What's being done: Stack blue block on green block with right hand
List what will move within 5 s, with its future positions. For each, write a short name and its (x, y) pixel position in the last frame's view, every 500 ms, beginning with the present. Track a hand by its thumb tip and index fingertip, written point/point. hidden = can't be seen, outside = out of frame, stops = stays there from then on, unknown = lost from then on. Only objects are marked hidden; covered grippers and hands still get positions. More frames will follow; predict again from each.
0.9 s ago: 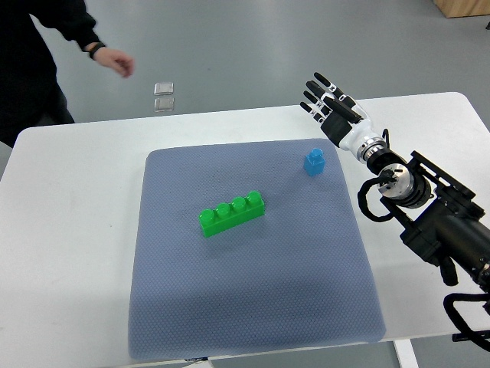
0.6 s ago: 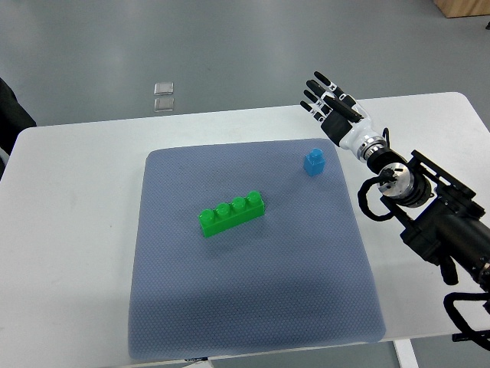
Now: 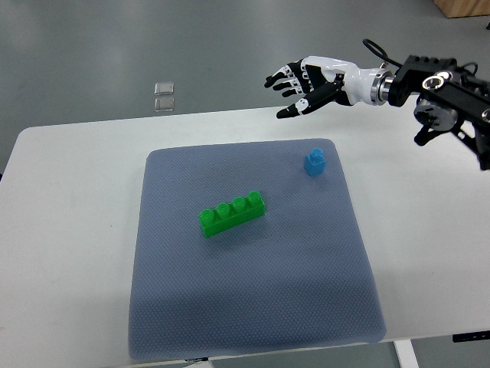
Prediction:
blue block: (315, 163) (315, 163) (315, 163) (315, 163) (315, 163) (313, 163) (313, 159) (302, 153) (248, 140) (222, 143) (235, 171)
five-fingered robot hand (right): (278, 116)/(266, 85) (312, 131)/(286, 114) (320, 147)/(298, 129) (318, 158)/(298, 140) (316, 169)/(298, 152) (316, 173)/(300, 158) (313, 167)/(301, 156) (300, 158)/(289, 151) (247, 144)/(233, 138) (222, 148)/(205, 142) (235, 176)/(221, 170)

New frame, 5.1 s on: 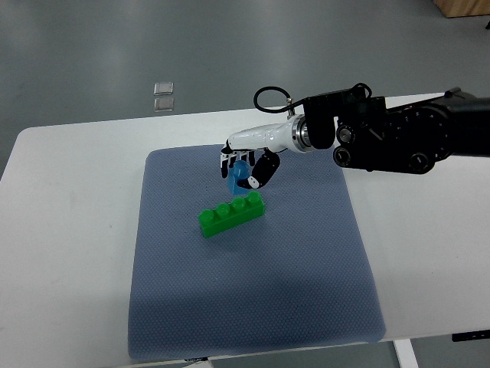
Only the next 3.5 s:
blue block: (238, 178) (235, 184) (234, 190) (240, 193) stops
five-fingered robot hand (right): (238, 183)/(224, 177) (235, 190)/(221, 183) (234, 195)/(220, 189) (239, 198)/(225, 192) (243, 202)/(229, 196) (246, 185)/(234, 174) (251, 147)/(242, 125) (255, 111)/(250, 80)

